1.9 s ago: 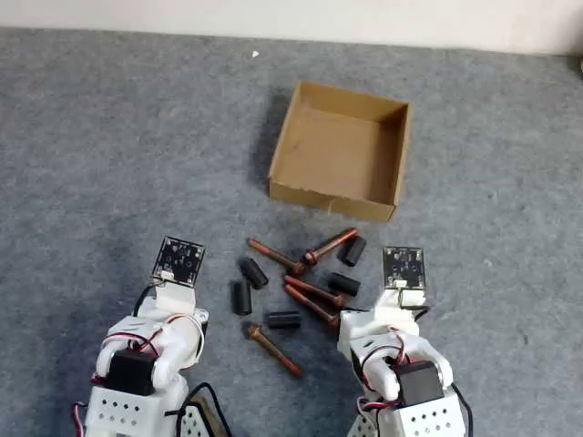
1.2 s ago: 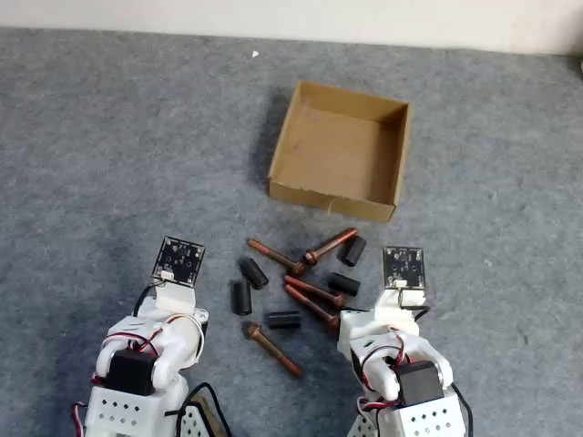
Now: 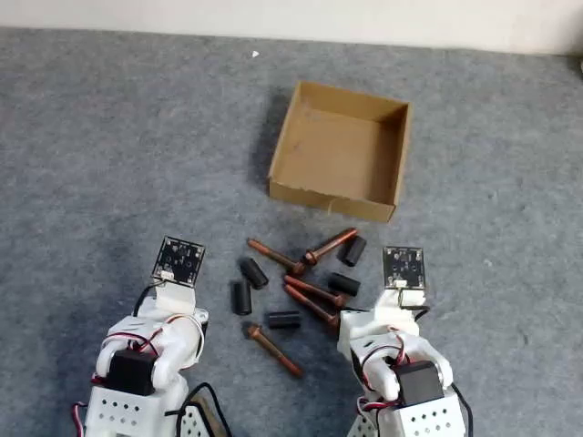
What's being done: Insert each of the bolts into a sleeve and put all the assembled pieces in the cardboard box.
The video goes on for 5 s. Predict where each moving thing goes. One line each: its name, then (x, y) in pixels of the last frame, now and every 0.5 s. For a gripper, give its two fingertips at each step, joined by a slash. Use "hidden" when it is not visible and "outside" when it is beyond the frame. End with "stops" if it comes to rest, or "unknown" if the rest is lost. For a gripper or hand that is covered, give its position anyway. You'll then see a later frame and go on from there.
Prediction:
left gripper: (182, 308)/(193, 310) (182, 308)/(193, 310) (182, 308)/(193, 310) (182, 308)/(193, 310) (182, 308)/(193, 310) (182, 308)/(193, 310) (184, 291)/(197, 303) (186, 275)/(202, 296) (189, 259)/(206, 290) (215, 260)/(231, 291) (266, 254)/(272, 285)
right gripper: (361, 310)/(372, 309) (380, 271)/(391, 272) (361, 258)/(384, 255) (343, 244)/(370, 243) (342, 249)/(367, 250) (343, 248)/(363, 253) (353, 242)/(373, 248) (363, 237)/(383, 243) (373, 232)/(394, 238) (409, 233)/(429, 241) (434, 232)/(453, 243)

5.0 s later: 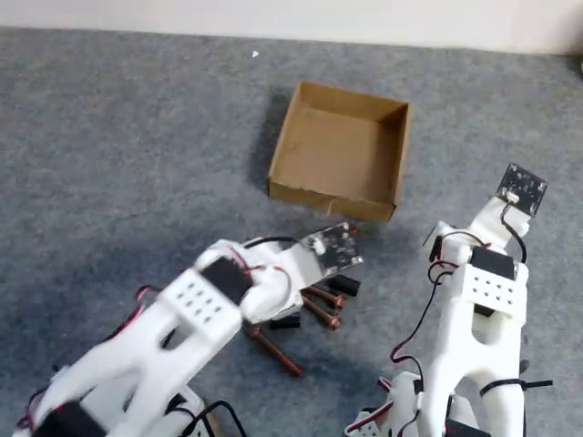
black sleeve: hidden hidden hidden hidden (421, 217) (347, 212) (287, 238) (278, 243) (282, 244) (284, 245) (297, 241)
copper bolt: hidden hidden hidden hidden hidden (228, 169) (240, 171) (254, 181) (268, 192) (274, 224) (294, 233)
copper bolt: (330, 247) (330, 247) hidden (339, 234) stops
left gripper: (266, 254)/(272, 285) (282, 246)/(281, 275) (289, 251)/(286, 267) (291, 228)/(291, 239) (258, 188)/(268, 198) (224, 165)/(239, 168) (235, 164)/(250, 164) (250, 174)/(264, 175) (265, 188)/(279, 189) (269, 221)/(286, 221) (262, 226)/(295, 235)
right gripper: (434, 232)/(453, 243) (434, 232)/(453, 243) (434, 232)/(453, 243) (433, 232)/(452, 243) (404, 217)/(431, 223) (333, 216)/(361, 217) (275, 242)/(301, 234) (267, 247)/(292, 237) (271, 248)/(295, 236) (273, 248)/(297, 235) (286, 241)/(312, 229)

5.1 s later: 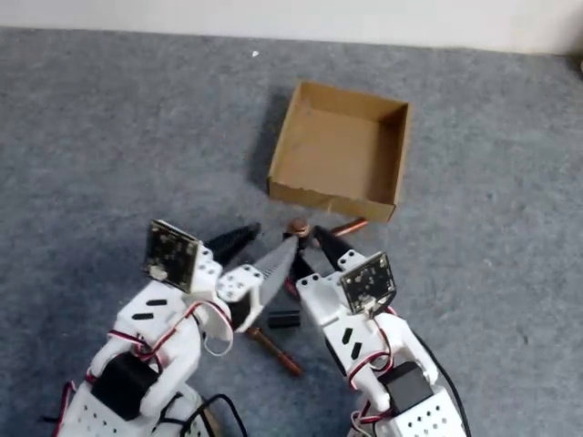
black sleeve: (300, 240) (309, 229) (317, 217) (326, 206) (336, 171) hidden hidden (308, 183) (305, 184) stops
copper bolt: (299, 233) (307, 220) (316, 207) (324, 194) (335, 162) hidden hidden (302, 178) stops
left gripper: (260, 226)/(297, 237) (228, 226)/(255, 234) (196, 226)/(213, 231) (164, 226)/(170, 228) (164, 226)/(170, 228) (156, 225)/(162, 227) (143, 225)/(149, 227) (123, 225)/(129, 227) (115, 225)/(121, 227) stops
right gripper: (289, 239)/(315, 228) (298, 228)/(323, 218) (306, 216)/(331, 208) (315, 204)/(339, 198) (326, 171)/(348, 167) (319, 171)/(343, 164) (302, 191)/(330, 180) (260, 253)/(286, 238) (243, 278)/(267, 262) (243, 278)/(264, 264) (248, 280)/(267, 267)

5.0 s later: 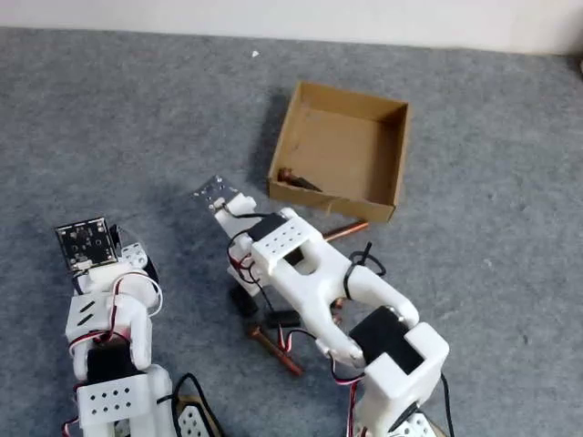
black sleeve: hidden hidden hidden (397, 225) (427, 219) (444, 217) (453, 218) (455, 218) (454, 218) (443, 219) (397, 221)
copper bolt: (313, 307) (313, 307) (313, 307) (313, 307) (313, 307) (313, 307) (313, 307) hidden hidden hidden (261, 198)
left gripper: (115, 225)/(121, 227) (115, 225)/(121, 227) (137, 248)/(151, 251) (172, 238)/(192, 259) (233, 252)/(244, 281) (284, 280)/(287, 309) (307, 294)/(305, 318) (310, 300)/(307, 314) (305, 293)/(304, 305) (283, 256)/(288, 267) (266, 212)/(277, 217)
right gripper: (248, 280)/(267, 267) (284, 233)/(305, 223) (337, 244)/(360, 239) (373, 227)/(400, 228) (410, 214)/(438, 223) (427, 211)/(454, 224) (437, 211)/(463, 225) (438, 211)/(465, 226) (438, 211)/(464, 226) (428, 213)/(454, 226) (381, 221)/(410, 225)

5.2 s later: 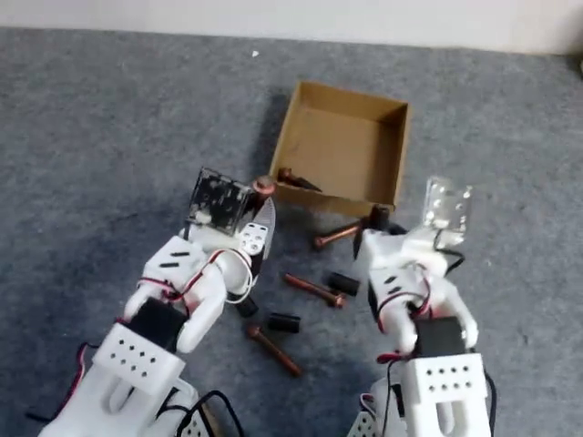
black sleeve: (378, 222) (321, 235) (291, 236) (291, 237) (291, 241) (291, 245) stops
copper bolt: (261, 198) (249, 190) (251, 195) (265, 202) (276, 208) (277, 210) (276, 214) (279, 217) (287, 223) (285, 226) (291, 240)
left gripper: (259, 194)/(272, 198) (245, 186)/(260, 185) (243, 189)/(258, 186) (255, 197)/(272, 194) (265, 202)/(284, 201) (266, 205)/(285, 203) (266, 208)/(284, 207) (270, 211)/(288, 212) (277, 216)/(295, 218) (276, 219)/(293, 219) (283, 234)/(302, 239)
right gripper: (363, 225)/(393, 225) (307, 235)/(337, 233) (279, 237)/(308, 227) (279, 238)/(308, 227) (279, 243)/(308, 230) (279, 249)/(309, 234) stops

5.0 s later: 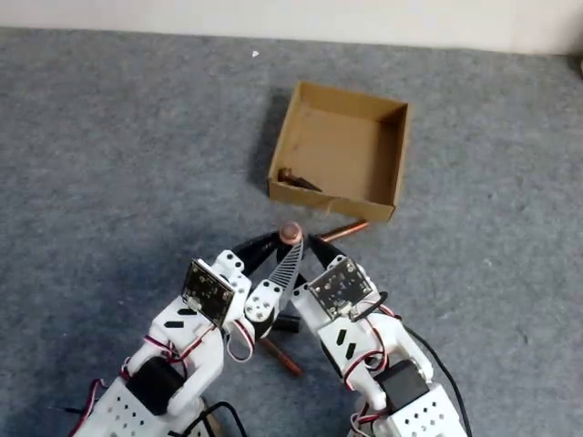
black sleeve: (291, 249) (305, 244) (319, 239) (333, 234) (357, 160) (353, 161) hidden (352, 176) stops
copper bolt: (291, 240) (305, 236) (320, 232) (335, 228) (359, 152) (353, 156) (353, 158) hidden (352, 161) stops
left gripper: (283, 234)/(302, 239) (251, 229)/(265, 234) (219, 225)/(229, 229) (187, 220)/(192, 223) stops
right gripper: (280, 253)/(309, 235) (293, 243)/(323, 230) (307, 234)/(337, 225) (321, 224)/(351, 220) (342, 148)/(372, 147) (342, 158)/(365, 156) (344, 158)/(374, 154) (345, 218)/(370, 208) (332, 280)/(356, 265) (335, 286)/(355, 270) (336, 290)/(353, 272)

